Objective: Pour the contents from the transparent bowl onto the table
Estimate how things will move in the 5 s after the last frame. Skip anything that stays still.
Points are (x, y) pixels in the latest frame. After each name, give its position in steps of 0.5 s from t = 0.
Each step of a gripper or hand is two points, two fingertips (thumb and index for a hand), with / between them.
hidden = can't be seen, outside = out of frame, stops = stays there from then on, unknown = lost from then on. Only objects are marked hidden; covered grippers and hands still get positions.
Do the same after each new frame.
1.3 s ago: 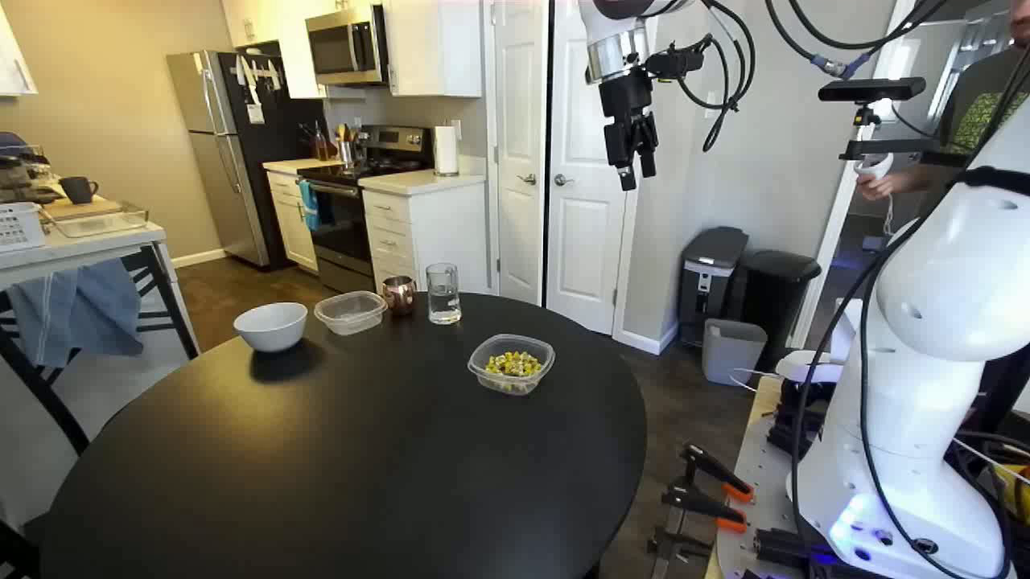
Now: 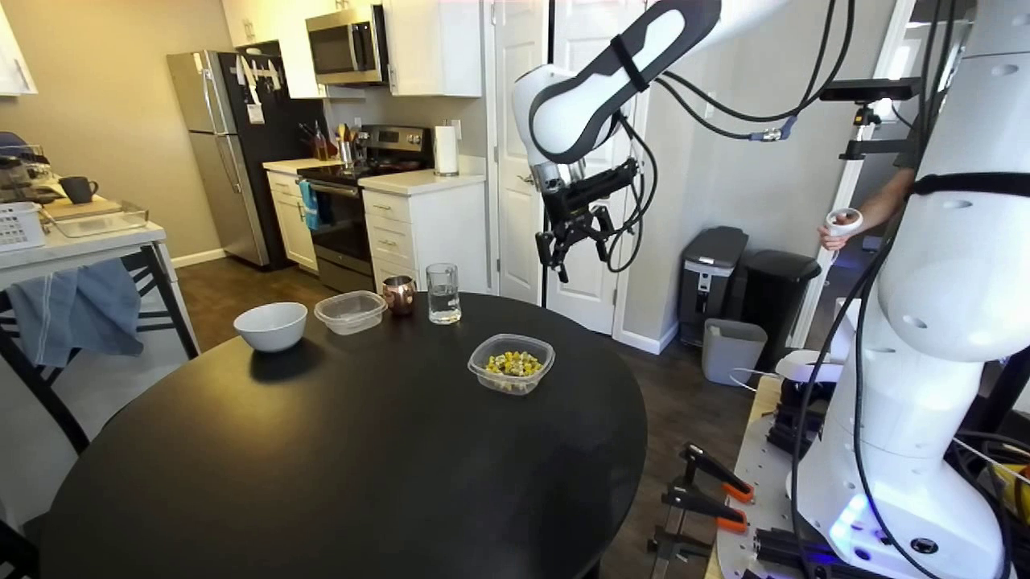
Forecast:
transparent plastic bowl: (512, 363) (512, 363) (512, 363) (512, 363) (512, 363) (511, 363) (509, 360) (506, 358) (481, 358) (440, 352) (399, 336)
yellow wrapped candies: (513, 365) (513, 365) (513, 365) (513, 365) (513, 365) (513, 364) (510, 362) (508, 359) (481, 361) (439, 360) (401, 349)
person's hand: (837, 220)/(822, 236) (845, 240)/(833, 255) (872, 204)/(864, 219) (860, 198)/(846, 214) (848, 209)/(834, 223) (840, 217)/(826, 230) outside outside (1011, 201)/(1007, 212) (1009, 200)/(1003, 211) (1007, 199)/(999, 210)
gripper: (604, 260)/(567, 280) (586, 307)/(550, 327) (577, 322)/(550, 348) (576, 322)/(550, 348) (528, 345)/(498, 366) (504, 366)/(479, 388) (484, 379)/(473, 391) (491, 384)/(490, 386) (451, 370)/(449, 371) (407, 357)/(405, 357) (368, 325)/(366, 325)

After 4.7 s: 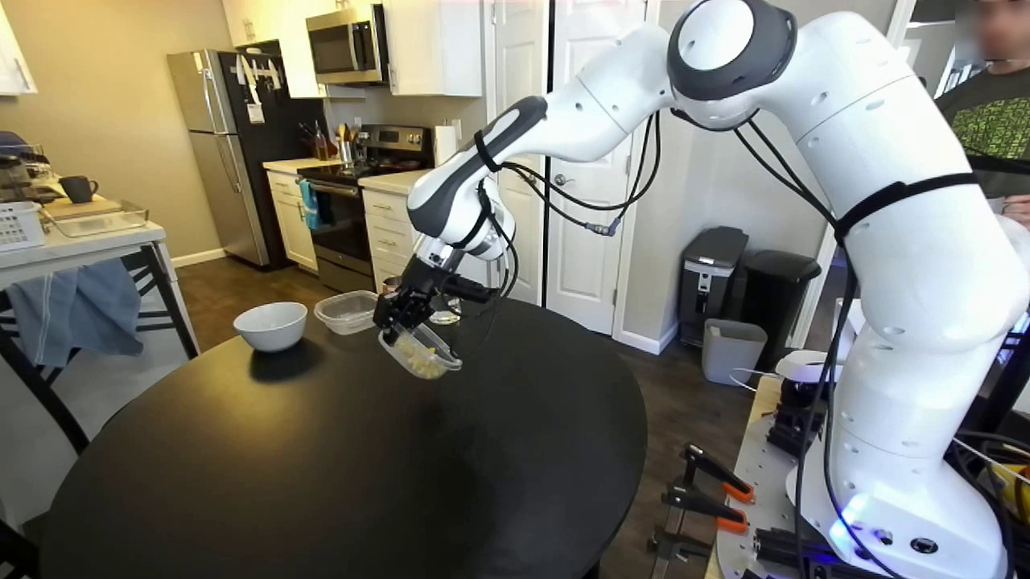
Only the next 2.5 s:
transparent plastic bowl: (418, 347) (385, 329) (384, 340) (381, 354) (380, 364) (384, 374)
yellow wrapped candies: (418, 359) (388, 342) (395, 365) (421, 407) (432, 411) (435, 412)
gripper: (387, 344)/(385, 344) (359, 313)/(357, 313) (372, 327)/(371, 326) (385, 333)/(386, 331) (384, 334)/(386, 332) (377, 358)/(377, 357)

